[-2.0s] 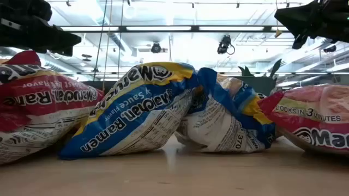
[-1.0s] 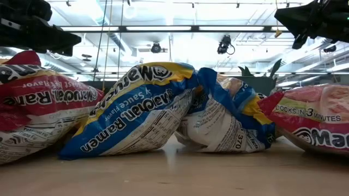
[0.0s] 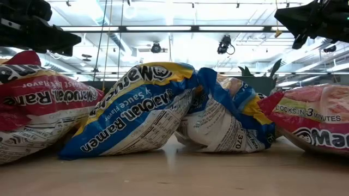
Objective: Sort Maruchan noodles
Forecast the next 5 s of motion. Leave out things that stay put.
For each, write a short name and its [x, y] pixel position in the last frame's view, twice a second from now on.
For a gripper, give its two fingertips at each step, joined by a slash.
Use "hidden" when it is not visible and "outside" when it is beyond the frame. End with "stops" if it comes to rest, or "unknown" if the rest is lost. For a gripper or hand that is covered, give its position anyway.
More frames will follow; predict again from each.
robot's left gripper: [80, 40]/[77, 38] [80, 40]/[77, 38] [80, 5]/[77, 4] [78, 0]/outside [81, 4]/[78, 0] [89, 19]/[88, 16] [91, 30]/[88, 23] stops
robot's right gripper: [275, 13]/[274, 16] [275, 13]/[274, 16] [275, 13]/[274, 16] [280, 3]/[278, 7] [265, 15]/[264, 19] [240, 38]/[240, 41] [252, 56]/[250, 59] [300, 76]/[293, 83] [288, 94]/[280, 100] [293, 113]/[289, 114] [256, 64]/[255, 64]

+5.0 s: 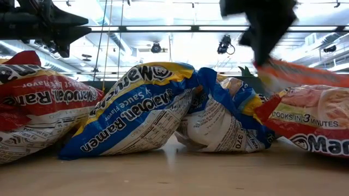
orange ramen packet: [306, 79] [231, 63] [155, 47] [112, 57] [116, 88] hidden hidden hidden hidden hidden hidden
robot's left gripper: [91, 29]/[87, 21] [89, 29]/[85, 19] [90, 27]/[86, 17] [92, 28]/[88, 18] [92, 38]/[89, 28] [92, 40]/[89, 31] [93, 25]/[89, 17] [91, 14]/[87, 6] [91, 14]/[87, 7] [92, 17]/[88, 10] [92, 19]/[88, 11]
robot's right gripper: [256, 64]/[255, 64] outside outside [107, 31]/[107, 31] [119, 67]/[120, 67] [125, 42]/[126, 44] [179, 52]/[177, 56] [262, 60]/[256, 64] [336, 93]/[328, 94] outside [348, 125]/[346, 125]

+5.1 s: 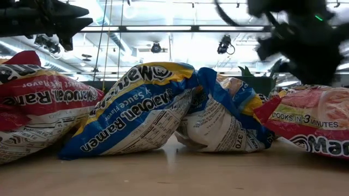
orange ramen packet: hidden hidden [162, 24] [119, 41] [119, 83] [122, 87] [124, 90] [124, 90] [120, 92] [110, 96] [103, 99]
robot's left gripper: [92, 21]/[88, 12] [92, 27]/[88, 18] [94, 38]/[91, 29] [95, 11]/[91, 1] [95, 19]/[92, 8] [101, 31]/[99, 22] [110, 52]/[110, 46] [127, 61]/[128, 56] [128, 82]/[130, 81] [106, 87]/[108, 88] [90, 93]/[92, 94]
robot's right gripper: [318, 105]/[317, 105] [201, 8]/[201, 8] outside [119, 7]/[119, 7] [121, 58]/[121, 58] [125, 61]/[129, 58] [138, 45]/[141, 45] [171, 46]/[173, 45] [188, 49]/[190, 47] [199, 35]/[201, 35] [198, 41]/[199, 39]

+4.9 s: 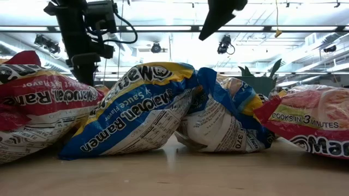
blue soy sauce ramen packet: [262, 114] [262, 114] [262, 114] [262, 114] [262, 114] [262, 114] [262, 114] [263, 114] [271, 114] [292, 110] [292, 110]
robot's left gripper: [90, 93]/[91, 94] [103, 99]/[105, 99] [100, 104]/[101, 104] [100, 94]/[100, 94] [94, 90]/[92, 89] [88, 84]/[85, 85] [110, 76]/[109, 74] [109, 73]/[107, 73] stops
robot's right gripper: [200, 40]/[201, 38] [186, 40]/[186, 39] [185, 38]/[186, 38] [185, 32]/[186, 35] [202, 29]/[199, 39] [221, 27]/[214, 41] [243, 68]/[232, 76] [253, 77]/[243, 83] [254, 103]/[246, 102] [292, 105]/[282, 100] [285, 106]/[275, 102]

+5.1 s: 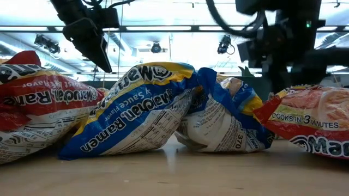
blue soy sauce ramen packet: [292, 110] [292, 110] [263, 81] [234, 51] hidden hidden hidden hidden hidden hidden hidden
robot's left gripper: [111, 72]/[109, 71] [110, 72]/[109, 71] [111, 72]/[109, 71] [111, 72]/[109, 71] [107, 74]/[106, 72] [103, 76]/[103, 73] [108, 74]/[107, 71] [119, 67]/[117, 66] [129, 60]/[126, 58] [136, 53]/[134, 51] [133, 56]/[131, 54]
robot's right gripper: [288, 116]/[278, 113] [286, 118]/[285, 118] [271, 74]/[271, 74] [233, 30]/[233, 30] [214, 49]/[213, 49] [217, 92]/[218, 92] [221, 95]/[222, 95] [199, 80]/[201, 80] [191, 49]/[191, 53] [225, 71]/[217, 78] [255, 83]/[232, 92]

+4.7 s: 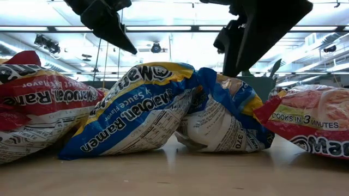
blue soy sauce ramen packet: [224, 114] [222, 117] [207, 113] [211, 112] [216, 90] [208, 48] [203, 23] [210, 34] [217, 58] hidden hidden
blue soy sauce ramen packet: [135, 111] [135, 111] [146, 115] stops
red ramen packet: [314, 121] [318, 131] [318, 124] stops
robot's left gripper: [136, 53]/[134, 51] [133, 57]/[132, 55] [135, 55]/[136, 50] [128, 61]/[130, 56] [123, 65]/[125, 60] [130, 59]/[129, 57] [126, 50]/[122, 48] [121, 50]/[118, 47] [122, 54]/[120, 50] [119, 57]/[116, 53] [112, 67]/[107, 64]
robot's right gripper: [240, 69]/[226, 80] [256, 112]/[232, 113] [220, 116]/[214, 113] [215, 118]/[215, 118] [217, 88]/[216, 88] [215, 50]/[215, 50] [213, 25]/[213, 26] [213, 33]/[213, 33] [220, 69]/[220, 69] [229, 88]/[229, 88] [199, 49]/[200, 51]

